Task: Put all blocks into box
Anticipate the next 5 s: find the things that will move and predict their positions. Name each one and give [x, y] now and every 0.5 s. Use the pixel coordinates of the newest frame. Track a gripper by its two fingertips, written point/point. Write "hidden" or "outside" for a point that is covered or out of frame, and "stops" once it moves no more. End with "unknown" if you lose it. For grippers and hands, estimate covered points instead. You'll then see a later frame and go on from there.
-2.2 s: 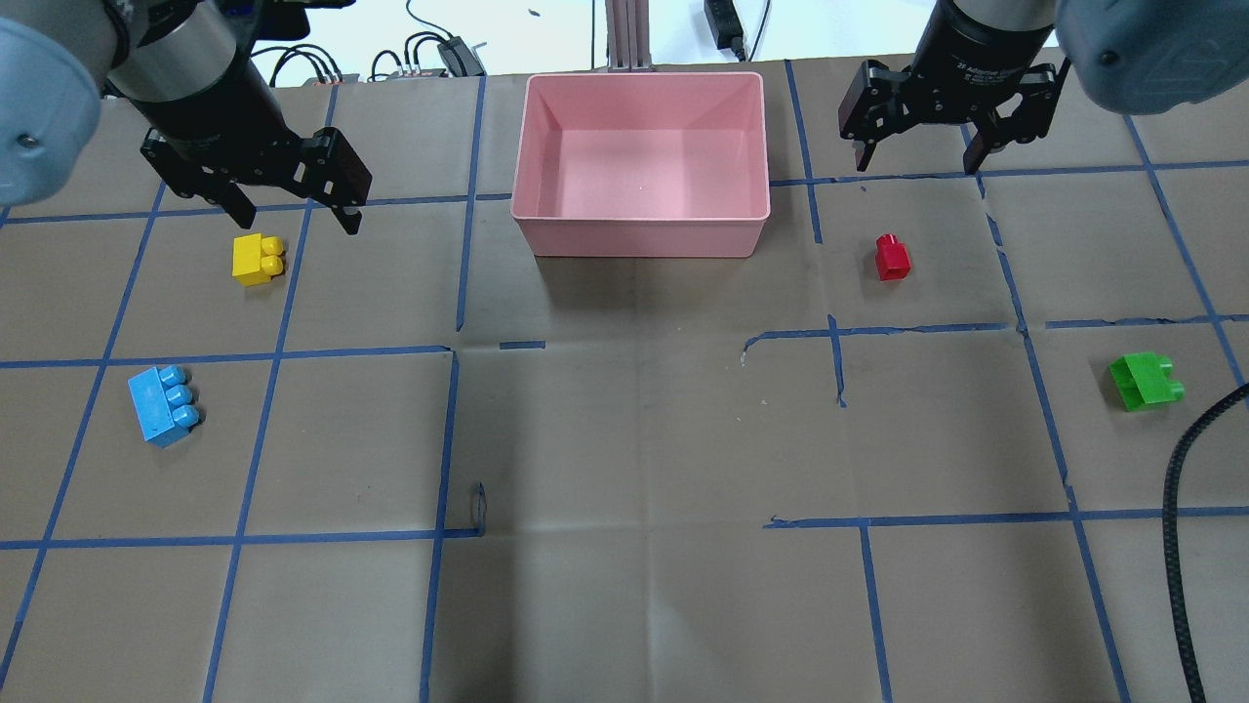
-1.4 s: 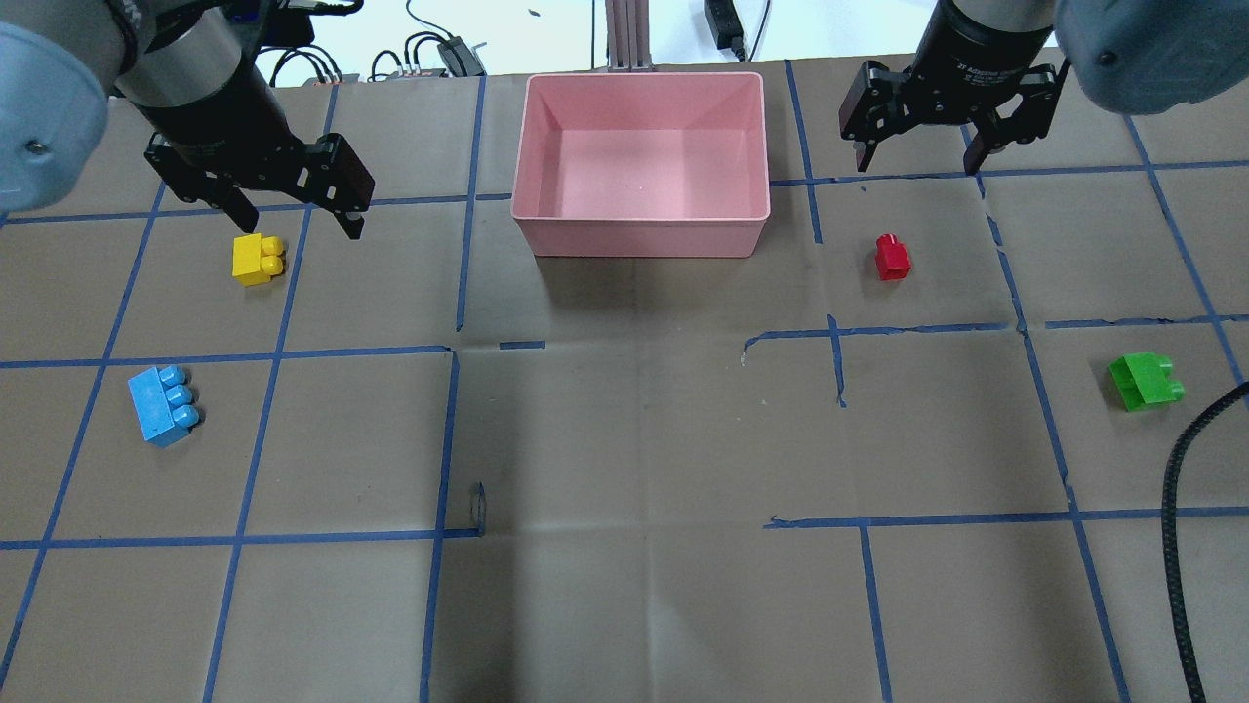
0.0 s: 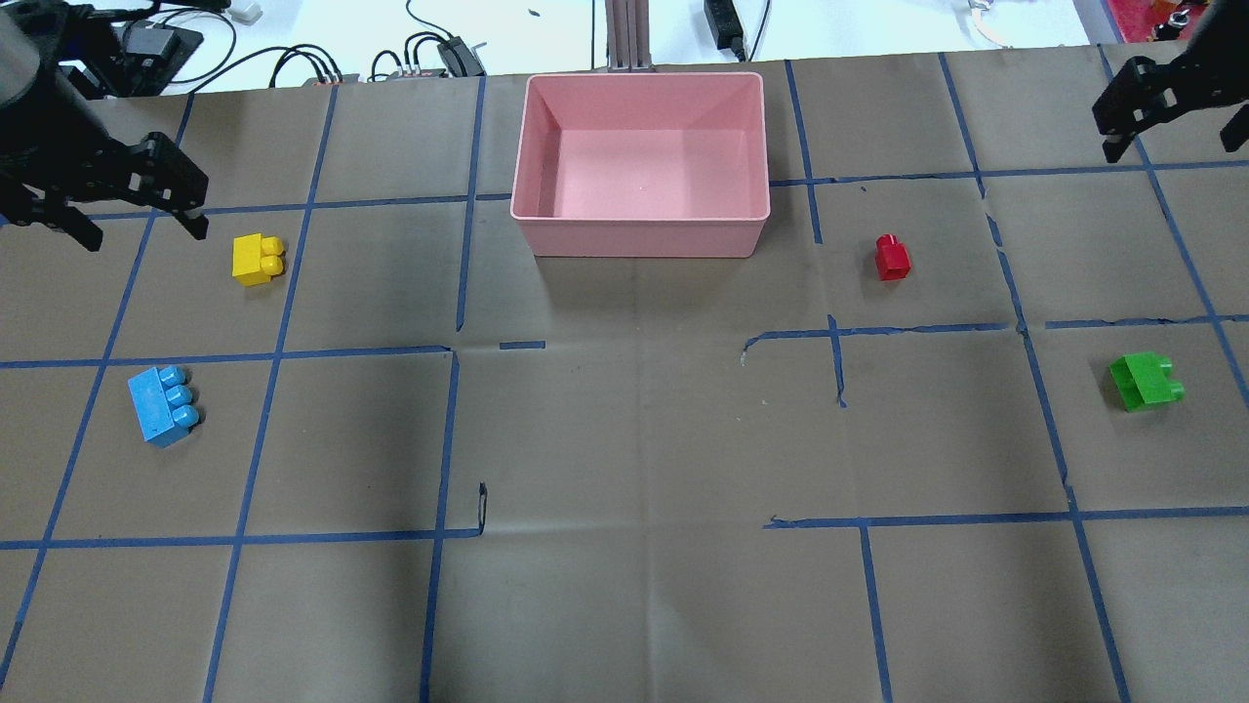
blue block: [164, 404] [164, 404] [164, 404] [164, 404] [164, 404] [164, 404] [164, 404] [164, 404] [161, 406] [141, 391] [108, 345]
robot's left gripper: [111, 244]/[208, 234] outside/[74, 309] outside/[70, 338] [53, 379]/[129, 353] [93, 381]/[162, 354] [116, 385]/[182, 358] [127, 397]/[192, 370] [130, 404]/[192, 378] [139, 405]/[188, 385] [128, 393]/[172, 376] [82, 327]/[130, 310]
robot's right gripper: [1112, 155]/[1220, 145] [1213, 179]/outside [1219, 280]/outside [1198, 339]/outside [1169, 367]/outside [1153, 381]/[1228, 373] [1139, 379]/[1211, 370] [1120, 376]/[1188, 368] [1119, 378]/[1187, 369] [1114, 383]/[1182, 374] [1119, 385]/[1173, 378]

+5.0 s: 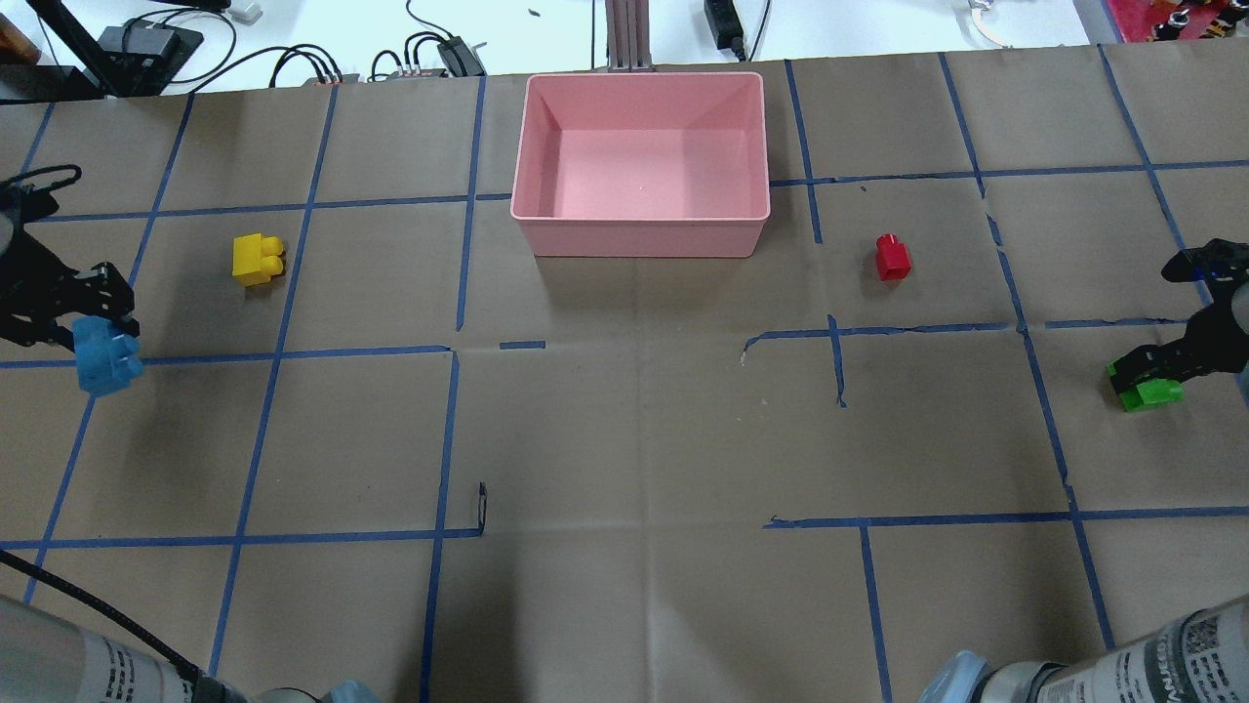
blue block: [105, 355] [140, 207] [338, 122] [464, 132] [586, 149] [604, 161] [610, 174] stops
green block: [1146, 381] [1174, 364] [1217, 261] [1110, 190] [994, 121] [877, 102] [759, 90] [673, 92] [683, 126] [720, 164] [720, 164]
robot's left gripper: [83, 335]/[132, 318] [119, 206]/[171, 196] [309, 114]/[361, 107] [495, 93]/[542, 86] [570, 140]/[614, 133] [566, 120]/[633, 110] [469, 75]/[539, 56] [338, 78]/[407, 53] [183, 142]/[253, 124] [169, 209]/[237, 198] [188, 228]/[251, 218]
robot's right gripper: [1118, 385]/[1173, 378] [1146, 369]/[1193, 363] [1194, 270]/[1245, 259] [1161, 161]/[1216, 148] [979, 116]/[1030, 106] [830, 108]/[878, 104] [730, 87]/[776, 91] [639, 95]/[683, 104] [619, 84]/[684, 96] [687, 86]/[756, 89] [821, 132]/[893, 130]

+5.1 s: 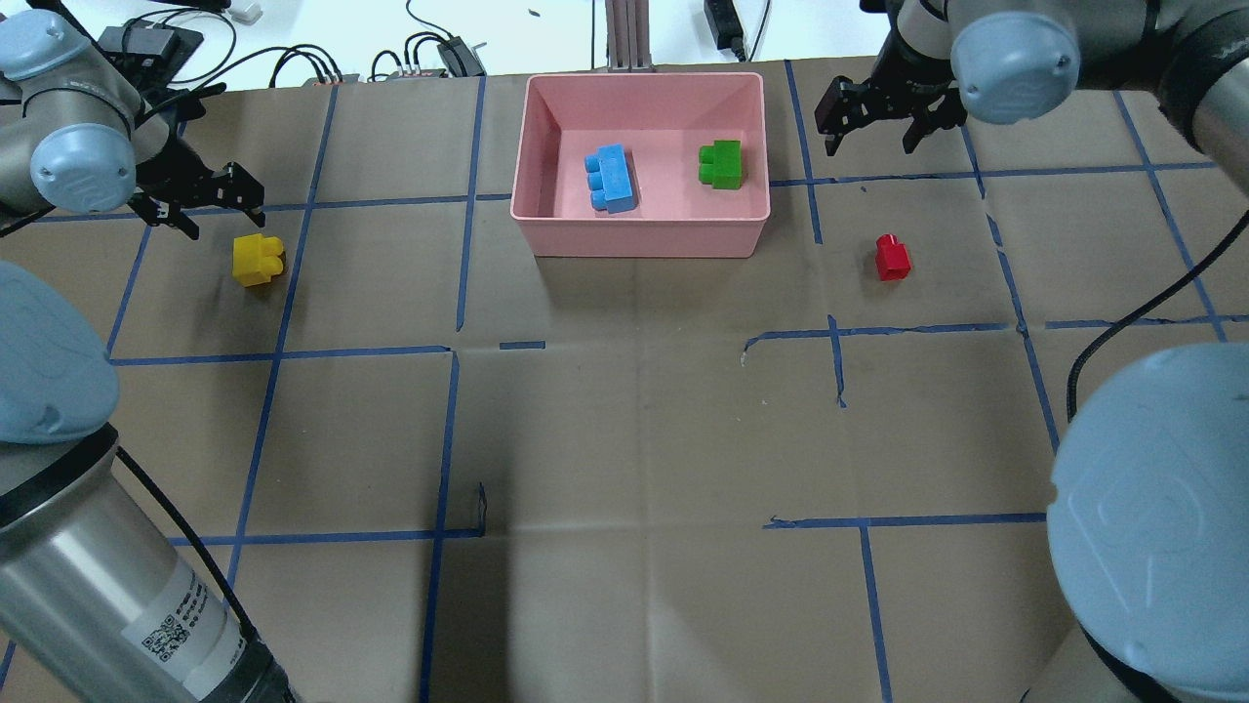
yellow block: [258, 258] [258, 258] [258, 258] [254, 259] [244, 250] [293, 216] [393, 169] [492, 122] [548, 127] [573, 192] [578, 211]
red block: [892, 256] [892, 256] [892, 256] [892, 256] [894, 257] [862, 224] [801, 163] [740, 101] [694, 150] [685, 166] [685, 166]
robot's left gripper: [197, 233]/[258, 221] [212, 241]/[271, 226] [224, 263]/[282, 248] [237, 267]/[278, 256] [232, 260]/[270, 250] [205, 197]/[247, 189] [307, 95]/[354, 87] [475, 111]/[519, 102] [536, 139]/[577, 129] [528, 125]/[587, 107] [460, 100]/[529, 77]
robot's right gripper: [830, 152]/[901, 150] [843, 233]/[909, 230] [858, 254]/[923, 247] [865, 261]/[929, 253] [879, 263]/[911, 259] [889, 241]/[913, 238] [869, 130]/[894, 127] [726, 90]/[751, 93] [661, 78]/[709, 94] [706, 82]/[769, 97] [798, 95]/[868, 93]

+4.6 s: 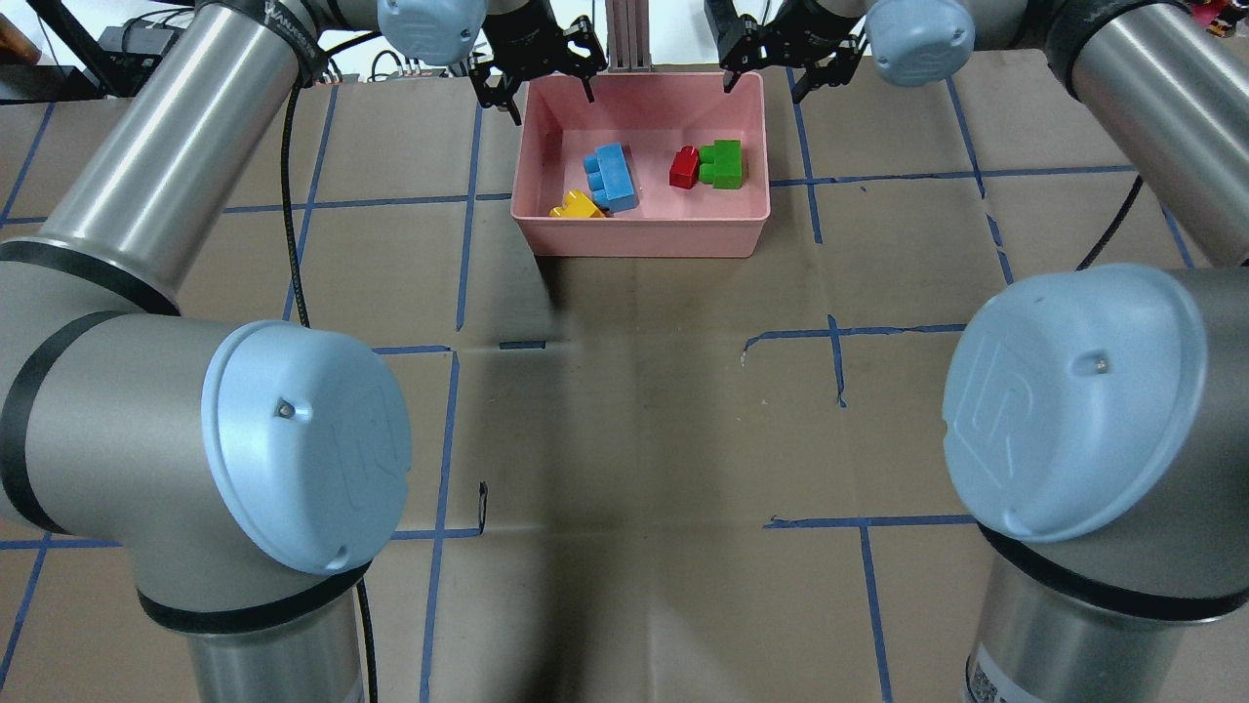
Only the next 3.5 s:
robot's left gripper: [519, 119]/[584, 97] [429, 98]/[499, 74] [332, 144]/[410, 123] [301, 209]/[389, 189] [305, 254]/[398, 240] stops
robot's right gripper: [732, 90]/[796, 100] [810, 84]/[884, 81] [848, 86]/[947, 83] [856, 208]/[958, 207] [851, 227]/[951, 226] stops

